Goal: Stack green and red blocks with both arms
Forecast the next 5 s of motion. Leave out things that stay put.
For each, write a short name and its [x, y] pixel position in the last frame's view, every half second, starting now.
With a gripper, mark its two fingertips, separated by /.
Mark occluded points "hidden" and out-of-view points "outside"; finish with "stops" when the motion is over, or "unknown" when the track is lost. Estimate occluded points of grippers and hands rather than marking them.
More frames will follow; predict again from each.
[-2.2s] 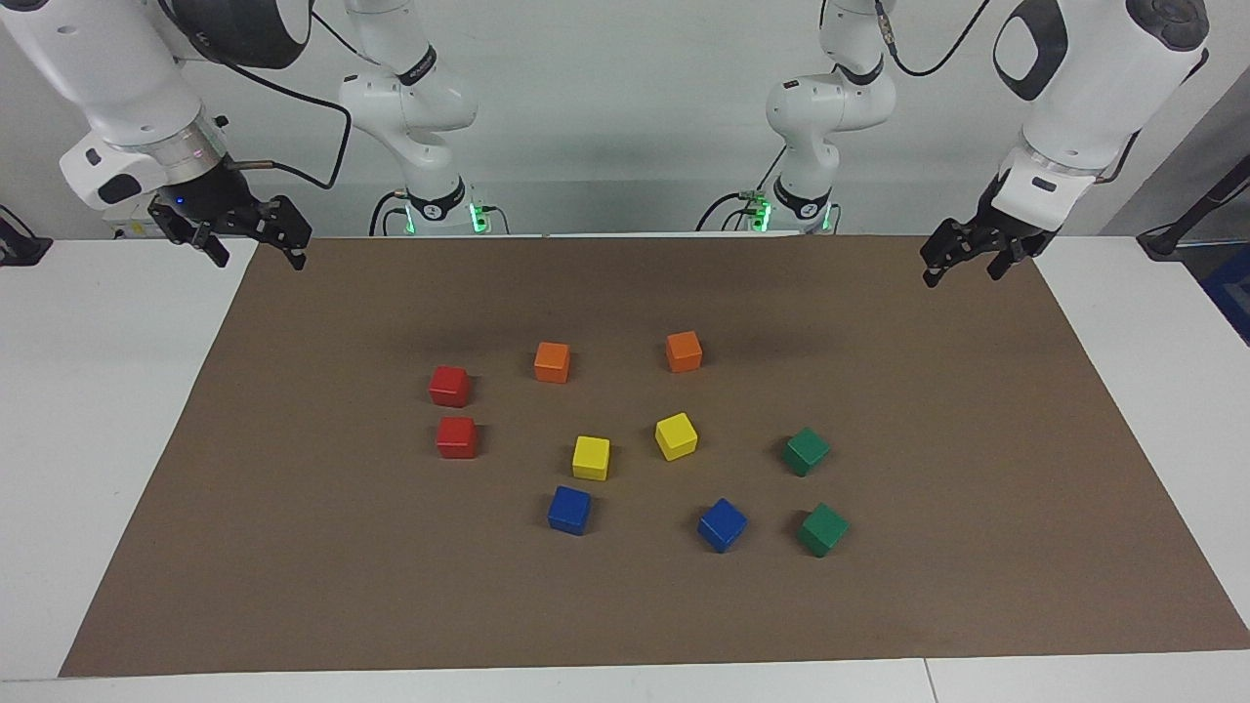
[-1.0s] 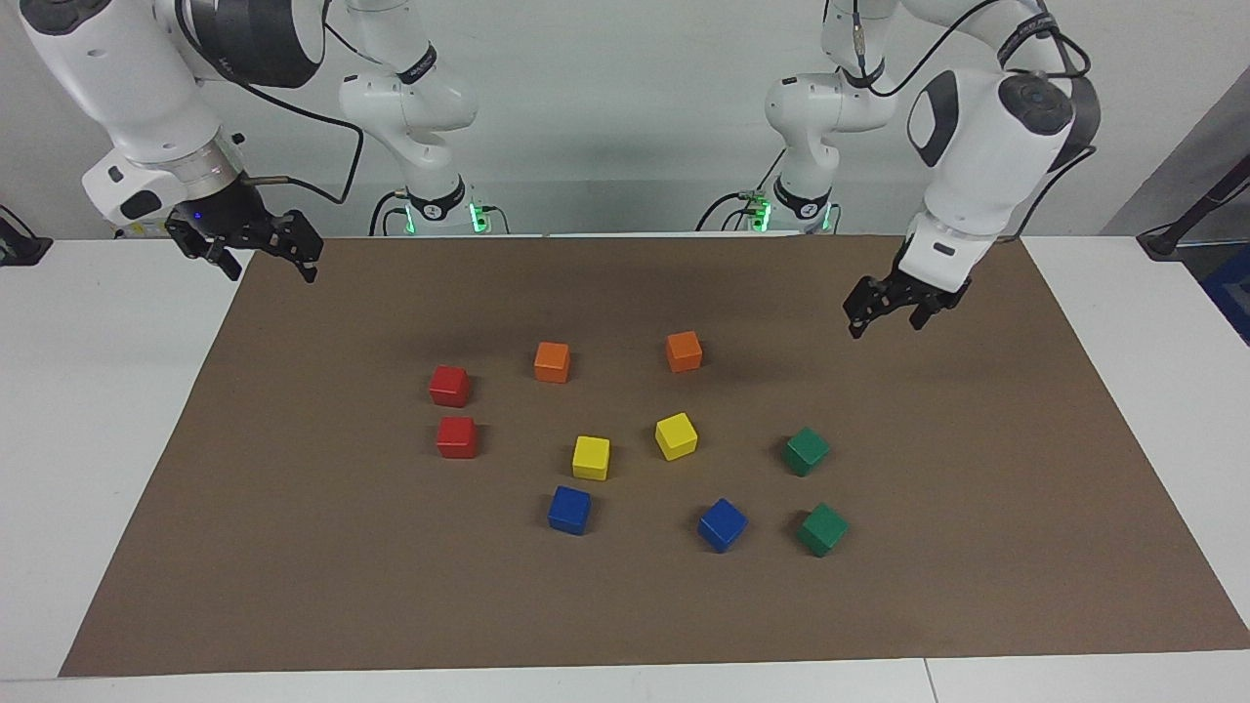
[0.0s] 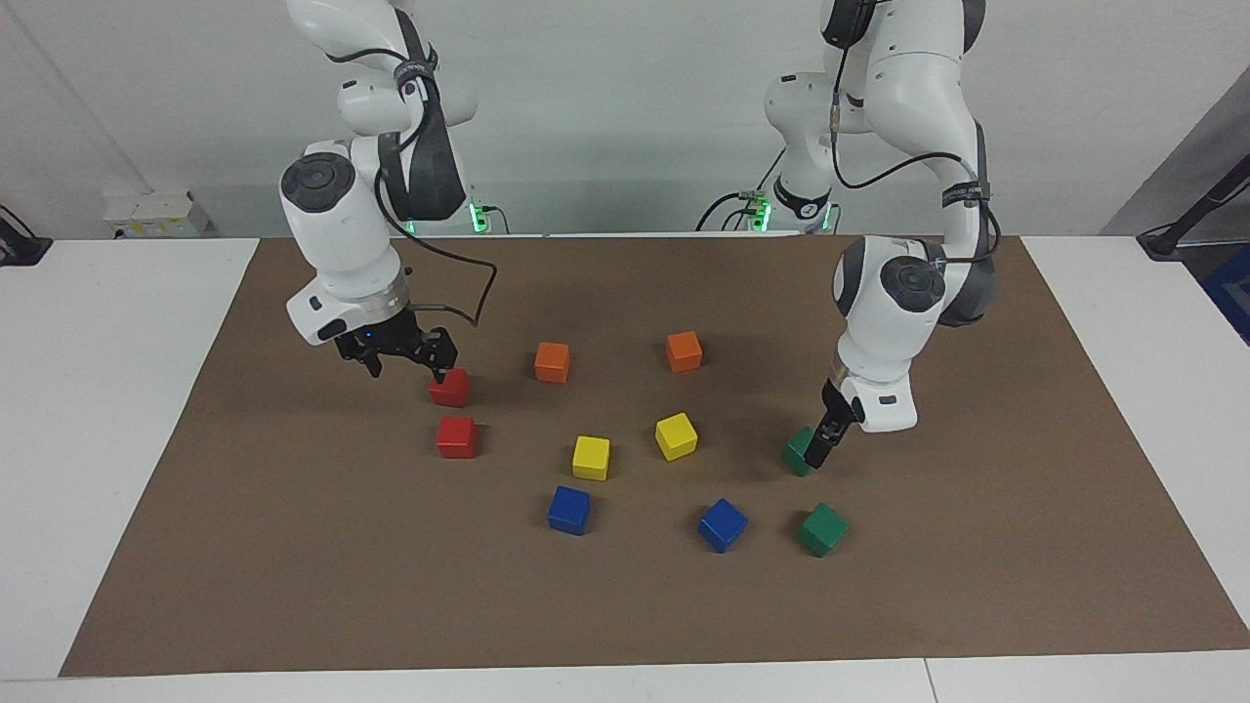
red block: [449, 387] [449, 387] [449, 387] [449, 387] [449, 387] [449, 387] [436, 386] [361, 391] [303, 401] [308, 409] [308, 412]
green block: [805, 451] [805, 451] [805, 451] [815, 449] [884, 431] [962, 413] [1006, 413] [1000, 424] stops
robot's left gripper: [815, 465]/[839, 427] [812, 479]/[832, 440] [796, 483]/[817, 445] [801, 478]/[815, 456] [818, 471]/[836, 451] [953, 427]/[980, 417] [989, 426]/[1017, 422] [987, 438]/[1016, 434] [976, 434]/[1024, 433] [959, 443]/[1011, 429] [838, 493]/[875, 460]
robot's right gripper: [380, 374]/[439, 380] [415, 386]/[470, 390] [424, 389]/[477, 393] [425, 386]/[477, 392] [425, 382]/[475, 390] [426, 379]/[475, 387] [434, 386]/[463, 391] [334, 385]/[369, 386] [277, 402]/[311, 401] [296, 409]/[329, 408] [296, 408]/[328, 407]

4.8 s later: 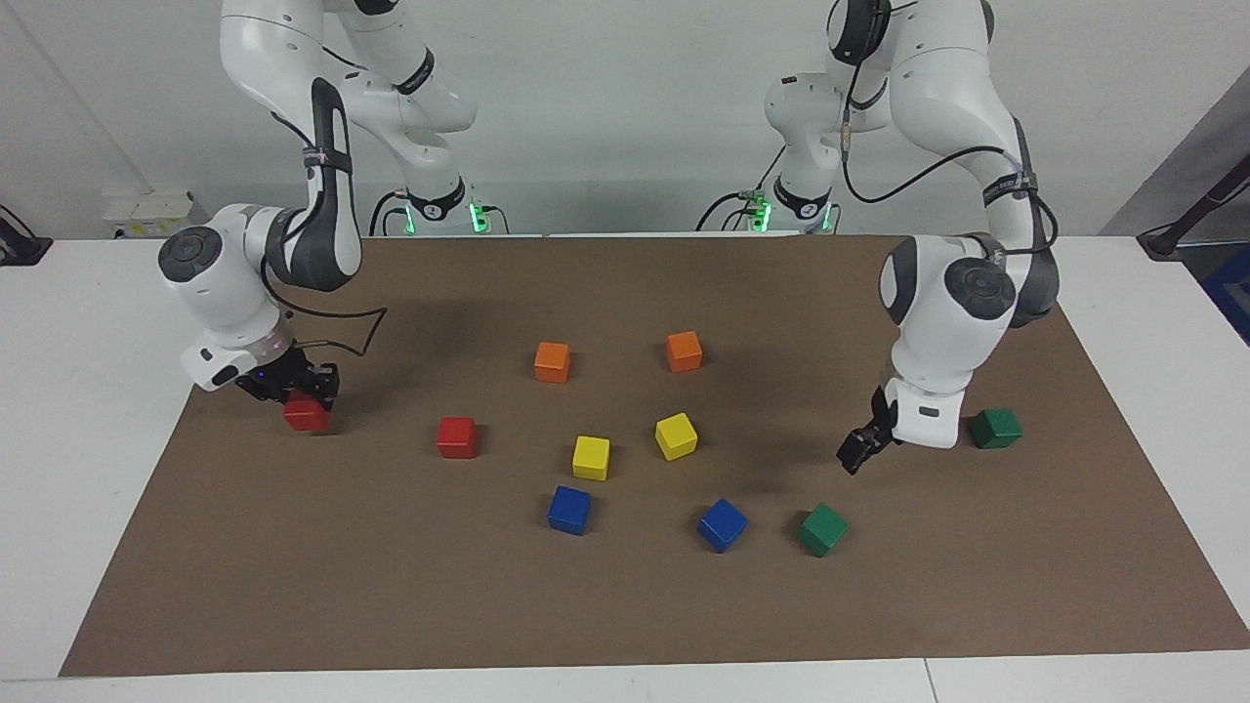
green block: [822, 529] [822, 529] [822, 529] [822, 530] [820, 531] [824, 523] [941, 443] [1009, 419] [1031, 408] [1026, 413] [1016, 416]
robot's left gripper: [853, 471]/[895, 443] [839, 520]/[869, 479] [832, 553]/[853, 506] [826, 560]/[846, 514] [824, 558]/[838, 529] [829, 552]/[842, 524] [938, 470]/[965, 453] [1026, 415]/[1061, 415] [1005, 422]/[1040, 423] [1008, 429]/[1040, 428] [1000, 432]/[1031, 431]
robot's right gripper: [294, 408]/[326, 407] [297, 412]/[328, 411] [298, 415]/[329, 414] [299, 418]/[330, 417] [284, 415]/[339, 414] [268, 390]/[329, 386] [383, 386]/[445, 388] [404, 412]/[462, 416] [413, 419]/[469, 423] [425, 425]/[477, 429] [429, 425]/[480, 427]

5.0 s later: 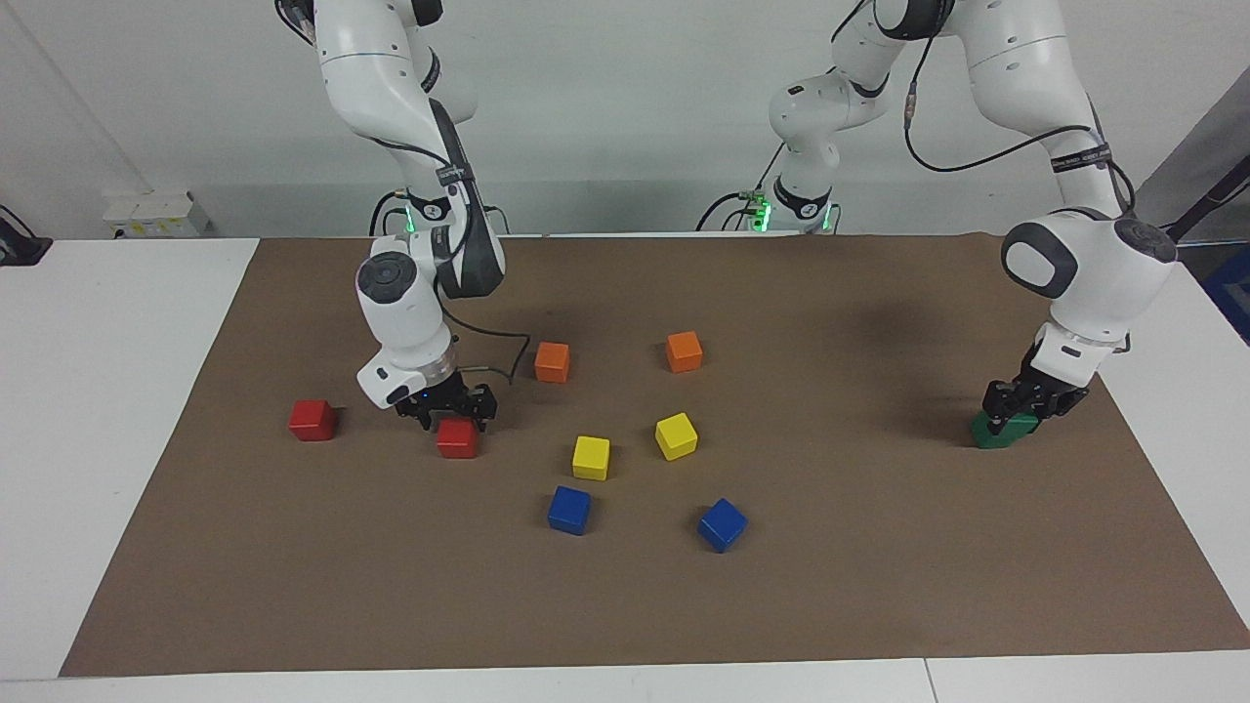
red block: [457, 437] [445, 437] [360, 406] [304, 392] [293, 397] stops
robot's left gripper: [999, 432]/[1030, 431] [996, 434]/[1026, 430] [998, 432]/[1027, 429] [1003, 430]/[1033, 427] [1005, 429]/[1036, 426] [1000, 426]/[1050, 423] [1012, 417]/[1068, 416] [1016, 376]/[1078, 374] [985, 325]/[1047, 320] [971, 288]/[1034, 285] [958, 272]/[1022, 269]
robot's right gripper: [429, 426]/[480, 428] [434, 431]/[465, 432] [349, 400]/[384, 398] [292, 385]/[328, 383] [286, 389]/[321, 388] stops

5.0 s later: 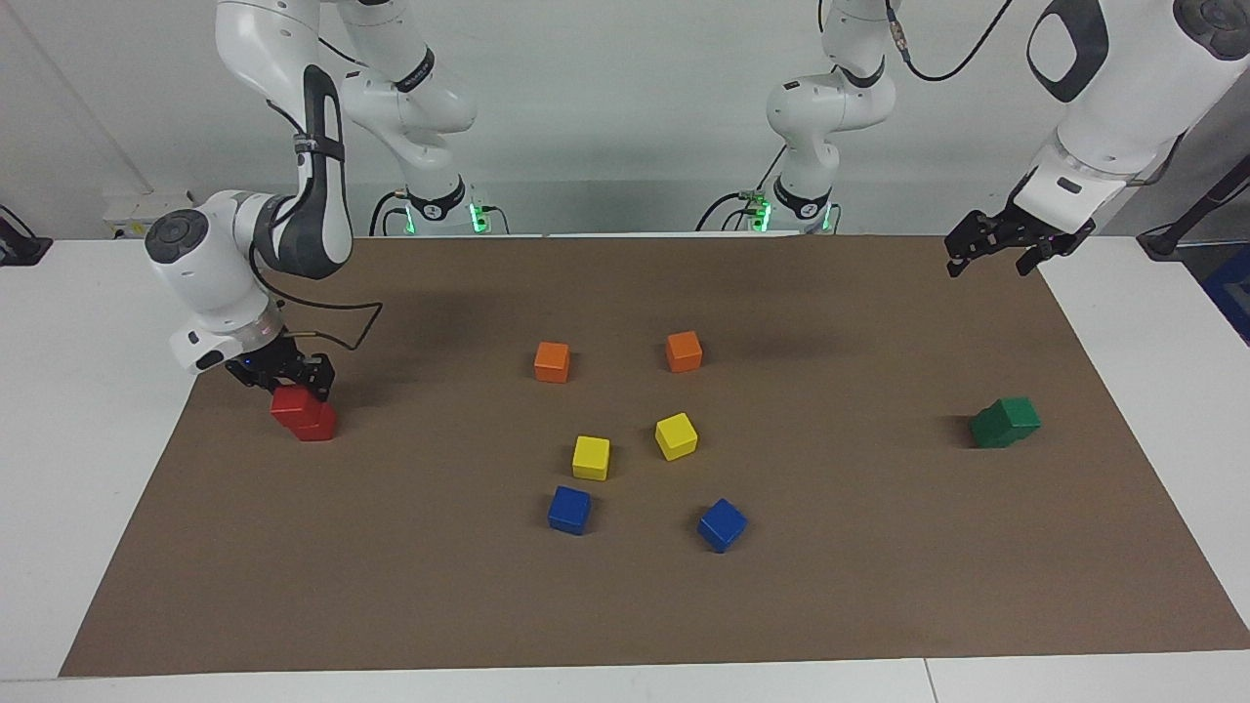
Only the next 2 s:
robot's right gripper: [283, 396]/[322, 398] [274, 393]/[328, 396] [277, 378]/[334, 381] [263, 339]/[326, 341] [223, 276]/[294, 278]

